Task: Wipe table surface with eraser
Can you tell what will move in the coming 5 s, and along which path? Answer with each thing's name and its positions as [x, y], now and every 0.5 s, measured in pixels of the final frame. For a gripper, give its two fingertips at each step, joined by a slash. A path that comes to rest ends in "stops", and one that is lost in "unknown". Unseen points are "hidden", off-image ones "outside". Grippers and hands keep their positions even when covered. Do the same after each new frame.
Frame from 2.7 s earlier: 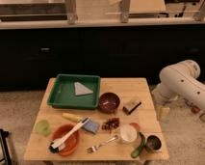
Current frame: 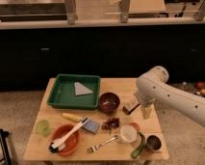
whiteboard eraser with black felt: [132, 106] [132, 106] [132, 106] [132, 106] [132, 106] [133, 107] [133, 108] [134, 108] [134, 109] stops
robot gripper: [135, 95]/[146, 118] [132, 94]/[143, 117] [131, 96]/[143, 117] [131, 95]/[143, 116] [131, 95]/[144, 115] [131, 96]/[144, 115] [131, 98]/[143, 115] [132, 99]/[143, 115] [132, 101]/[143, 115] [132, 102]/[143, 115] [133, 104]/[143, 115]

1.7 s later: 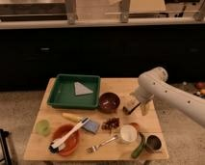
whiteboard eraser with black felt: [132, 106] [132, 107] [133, 107] [133, 108] [134, 109] [134, 109] [135, 110] [135, 111] [135, 111] [136, 112] [136, 113]
robot gripper: [131, 94]/[144, 115] [131, 96]/[144, 115] [131, 97]/[143, 115] [132, 99]/[143, 115] [132, 100]/[143, 115] [132, 102]/[143, 115] [132, 103]/[143, 115] [133, 105]/[142, 115] [133, 106]/[142, 115] [133, 108]/[142, 115] [134, 109]/[142, 116]

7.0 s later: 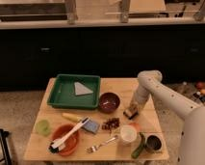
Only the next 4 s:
whiteboard eraser with black felt: [132, 111] [138, 112] [140, 109] [137, 105] [135, 108] [133, 114] [141, 113] [140, 107] [134, 107]
robot gripper: [130, 107]/[138, 113] [136, 107]/[145, 114] [138, 105]/[147, 111] [135, 101]/[144, 107] [133, 104]/[141, 110] [131, 110]/[139, 116] [139, 109]/[147, 115] [138, 102]/[146, 108] [132, 102]/[140, 108]

